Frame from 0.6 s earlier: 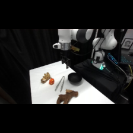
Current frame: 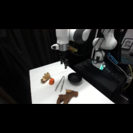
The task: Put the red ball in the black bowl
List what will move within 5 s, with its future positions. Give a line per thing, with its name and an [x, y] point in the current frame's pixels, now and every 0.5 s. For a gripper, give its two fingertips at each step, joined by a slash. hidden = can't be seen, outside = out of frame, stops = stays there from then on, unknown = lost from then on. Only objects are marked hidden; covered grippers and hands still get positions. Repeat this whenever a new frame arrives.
red ball: [52, 81] [52, 81] [52, 81] [52, 81] [52, 81] [52, 81] [52, 81] [51, 81] [53, 77] [54, 73] [57, 70]
gripper: [62, 64]/[66, 68] [56, 64]/[59, 69] [51, 68]/[53, 72] [49, 73]/[51, 77] [50, 76]/[50, 81] [51, 79]/[51, 84] [51, 81]/[52, 84] [51, 82]/[51, 82] [50, 80]/[50, 80] [52, 75]/[52, 75] [56, 70]/[56, 71]

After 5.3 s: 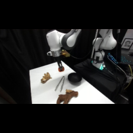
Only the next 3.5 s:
red ball: [61, 69] [68, 71] [71, 73] [74, 75] [74, 77] [74, 80] stops
gripper: [61, 70]/[61, 70] [68, 71]/[68, 72] [72, 74]/[73, 74] [74, 75]/[74, 75] [73, 76]/[75, 78] [72, 73]/[75, 78] [73, 70]/[76, 74] [72, 64]/[76, 68]

